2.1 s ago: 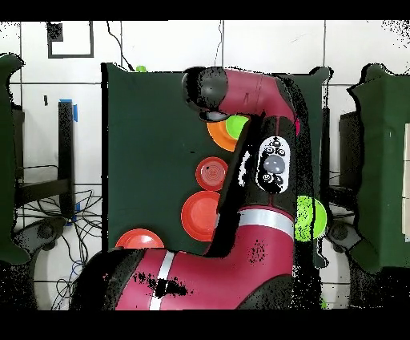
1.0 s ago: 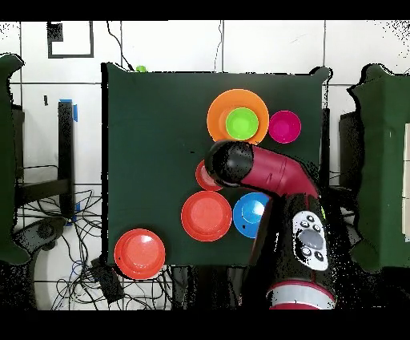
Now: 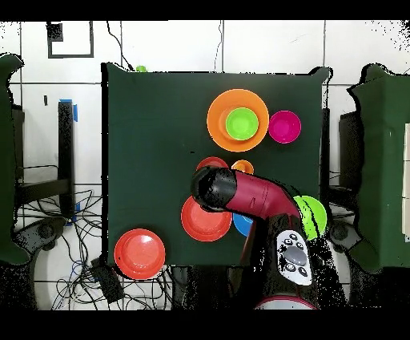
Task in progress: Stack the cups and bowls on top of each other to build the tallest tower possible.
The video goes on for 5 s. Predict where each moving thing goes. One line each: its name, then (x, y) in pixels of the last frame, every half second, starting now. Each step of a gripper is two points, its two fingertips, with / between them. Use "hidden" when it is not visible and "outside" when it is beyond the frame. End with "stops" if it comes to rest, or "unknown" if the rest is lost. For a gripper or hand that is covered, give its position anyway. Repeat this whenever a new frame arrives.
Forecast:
small red bowl: (213, 174) (213, 174) (212, 174) (206, 174) (196, 174) (192, 174) stops
gripper: (213, 185)/(226, 185) (213, 182)/(226, 182) (209, 178)/(221, 178) (196, 179)/(207, 179) (187, 175)/(198, 176) (179, 172)/(190, 173) (177, 172)/(189, 173) (170, 168)/(182, 169) (164, 167)/(176, 168) (172, 171)/(184, 172) (178, 170)/(185, 170)

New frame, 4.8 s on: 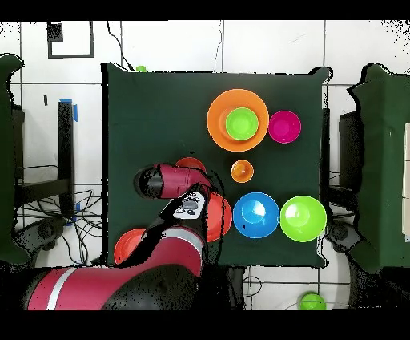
small red bowl: (190, 174) (193, 174) (198, 170) hidden hidden hidden (266, 93) (265, 93) (246, 97) (233, 116) (227, 128)
gripper: (176, 170)/(187, 170) (180, 170)/(180, 170) (183, 168)/(183, 168) (187, 163)/(187, 163) (187, 143)/(187, 143) (221, 101)/(221, 101) (261, 84)/(261, 84) (246, 89)/(246, 89) (228, 92)/(228, 92) (220, 93)/(233, 94) (220, 93)/(233, 94)

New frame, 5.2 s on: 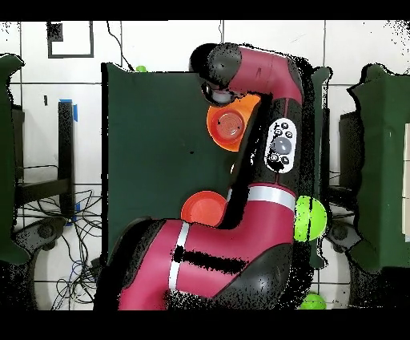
small red bowl: (227, 128) (227, 128) (227, 128) (227, 128) (227, 128) (227, 128) (227, 128) (227, 128) (217, 152) (200, 176) (189, 161)
large orange bowl: (238, 120) (238, 120) (238, 120) (238, 120) (238, 120) (238, 120) (238, 120) (238, 121) (235, 130) (233, 136) (236, 129)
gripper: (219, 93)/(232, 94) (221, 93)/(234, 94) (240, 91)/(244, 91) (249, 101)/(249, 101) (248, 123)/(248, 123) (247, 130)/(247, 130) (245, 133)/(245, 133) (235, 146)/(235, 146) (230, 151)/(230, 151) (231, 148)/(231, 148) (233, 143)/(233, 143)

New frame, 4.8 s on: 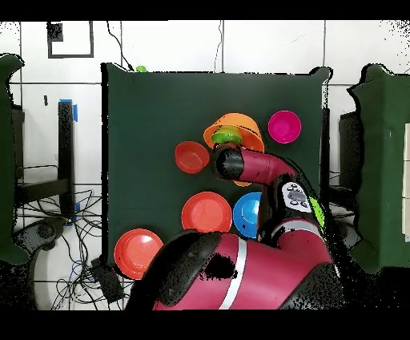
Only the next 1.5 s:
small red bowl: (192, 157) (184, 171) (190, 165) (191, 166)
large orange bowl: (234, 135) (241, 114) (246, 100) (249, 89)
small green bowl: (227, 136) (233, 115) (237, 103) (241, 94)
gripper: (232, 146)/(232, 146) (239, 126)/(239, 126) (244, 113)/(244, 113) (249, 103)/(249, 103)

